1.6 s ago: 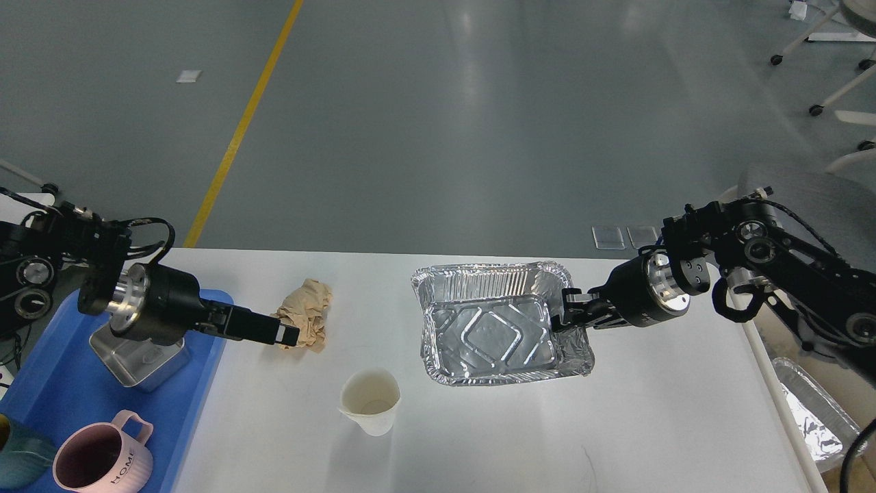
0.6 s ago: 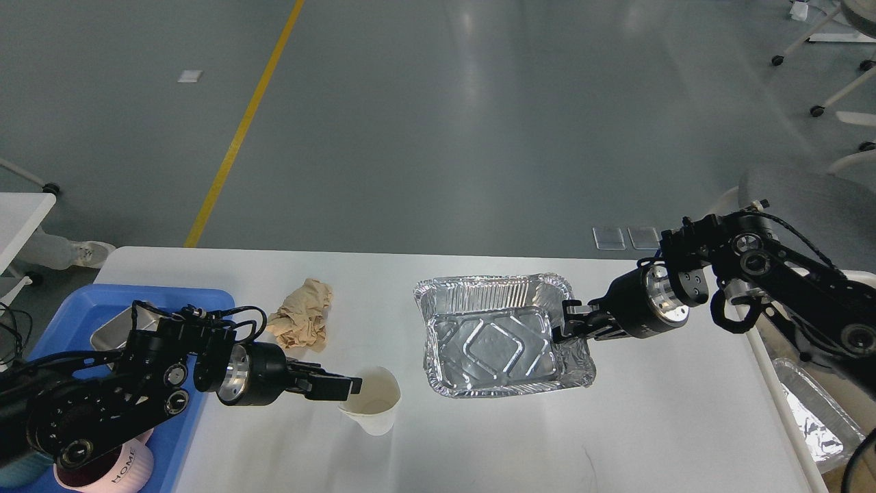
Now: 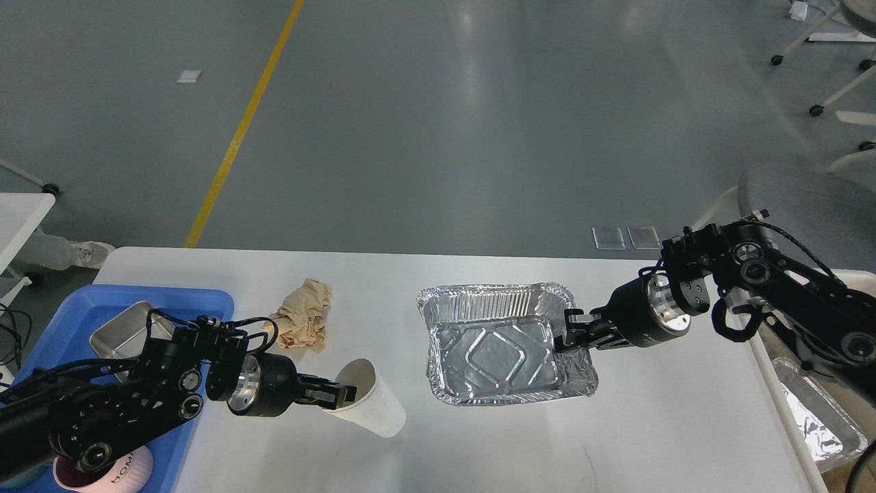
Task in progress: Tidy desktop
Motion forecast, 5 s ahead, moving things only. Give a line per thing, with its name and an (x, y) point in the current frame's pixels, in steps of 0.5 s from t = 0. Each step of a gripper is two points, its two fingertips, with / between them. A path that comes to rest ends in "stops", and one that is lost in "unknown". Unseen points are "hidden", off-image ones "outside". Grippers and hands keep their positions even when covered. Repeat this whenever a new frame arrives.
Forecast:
aluminium foil tray: (505, 344) (506, 345) (507, 347) (508, 348) (508, 348) (509, 352) (509, 343) (513, 336) stops
white paper cup: (368, 398) (311, 292) (254, 185) (305, 164) (483, 248) (528, 305) (512, 282) (500, 275) (523, 313) (536, 299) (543, 284)
robot's left gripper: (355, 389)/(355, 389) (315, 360)/(315, 360) (207, 188)/(207, 188) (302, 131)/(302, 131) (478, 241)/(478, 241) (517, 313)/(517, 313) (495, 229)/(495, 229) (492, 277)/(492, 277) (511, 299)/(511, 299) (572, 284)/(526, 260) (567, 265)/(519, 247)

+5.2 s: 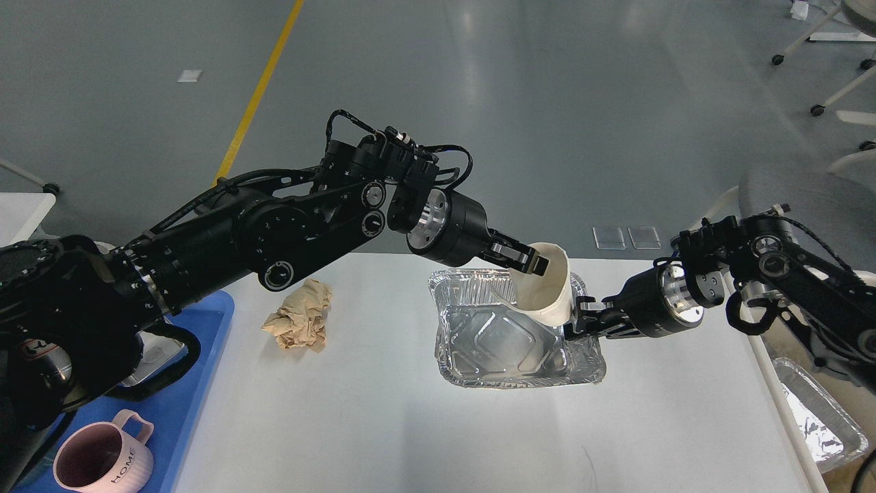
aluminium foil tray: (516, 329) (523, 327) (520, 330) (523, 328) (525, 327) (526, 326) (527, 326) (527, 328) (528, 327) (530, 326) (535, 323)
white paper cup: (542, 285) (521, 312) (531, 305) (542, 306) (547, 306) (547, 306) (547, 306) (547, 309) (548, 309) (552, 308) (557, 305)
robot's left gripper: (565, 270)/(518, 252) (515, 293)/(515, 293) (536, 278)/(492, 257) (549, 259)/(501, 242) (453, 191)/(408, 182) (267, 146)/(220, 140) (64, 105)/(2, 108) (32, 123)/outside (208, 247)/(160, 245) (282, 287)/(239, 286) (293, 300)/(249, 301)
robot's right gripper: (562, 329)/(562, 329) (567, 328)/(567, 328) (567, 331)/(567, 331) (569, 331)/(569, 331) (574, 330)/(574, 330) (574, 330)/(574, 330) (573, 331)/(573, 331) (573, 333)/(573, 333) (574, 333)/(574, 333) (577, 332)/(577, 332) (581, 329)/(581, 329)

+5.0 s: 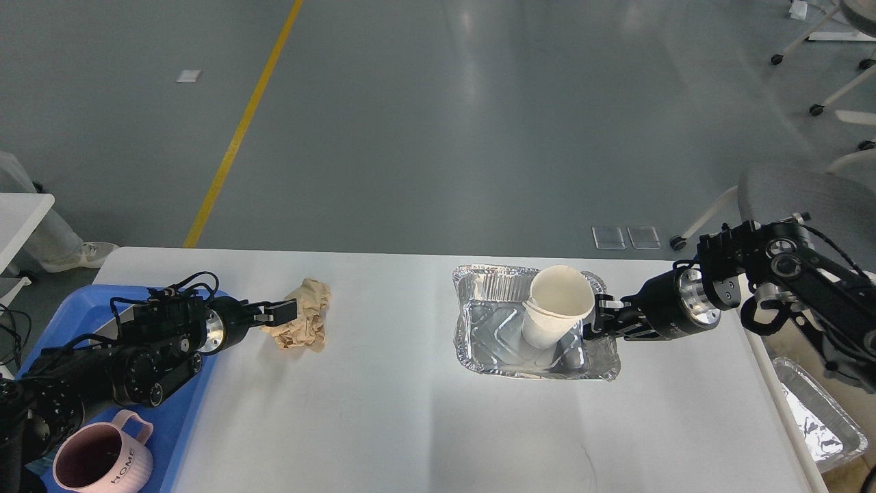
aluminium foil tray: (535, 323) (535, 319) (534, 319) (533, 320) (532, 320) (532, 320) (532, 320) (532, 320) (533, 319) (537, 310) (573, 282)
white paper cup: (557, 305) (557, 303) (556, 303) (556, 304) (556, 304) (556, 304) (556, 304) (556, 303) (557, 301) (564, 296) (602, 274)
crumpled brown paper: (301, 316) (309, 314) (316, 315) (297, 269) (358, 179) (472, 198) (499, 228) (496, 251) (495, 270) (501, 287) (543, 265)
robot's left gripper: (293, 300)/(249, 301) (304, 297)/(295, 297) (309, 319)/(309, 319) (279, 270)/(278, 270) (337, 165)/(336, 165) (478, 194)/(476, 194) (474, 233)/(472, 232) (486, 263)/(475, 258) (507, 267)/(472, 254) (520, 258)/(478, 246) (502, 107)/(464, 129)
robot's right gripper: (581, 329)/(581, 329) (582, 326)/(582, 326) (581, 326)/(581, 326) (581, 326)/(581, 326) (579, 328)/(579, 328) (579, 327)/(579, 327) (581, 327)/(581, 327) (580, 325)/(580, 325) (579, 325)/(579, 325) (582, 321)/(582, 321) (622, 299)/(622, 299)

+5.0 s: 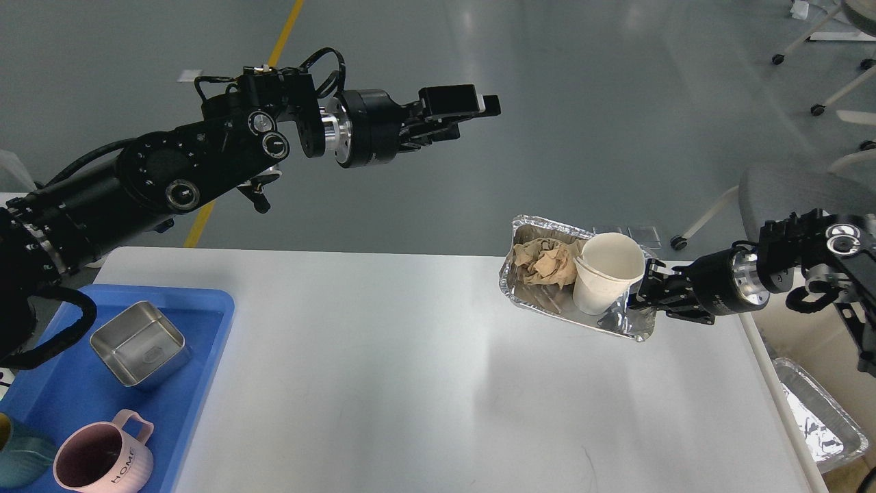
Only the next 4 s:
aluminium foil tray: (578, 279) (673, 261) (791, 296) (847, 328) (848, 380) (818, 420) stops
white paper cup: (606, 271) (706, 257) (817, 296) hidden hidden (824, 428) (831, 436) stops
crumpled brown paper: (547, 262) (657, 234) (776, 264) (838, 305) (836, 358) (796, 398) (797, 402) stops
robot's left gripper: (496, 97)/(458, 122) (407, 54)/(386, 93) (292, 41)/(299, 91) (235, 55)/(260, 106) (210, 54)/(241, 105) (208, 55)/(239, 106) (208, 53)/(240, 105) (174, 63)/(220, 110) (186, 90)/(236, 131)
robot's right gripper: (627, 298)/(627, 298) (726, 295)/(726, 295) (824, 345)/(824, 345) outside outside outside outside (815, 131)/(783, 183) (745, 107)/(690, 145)

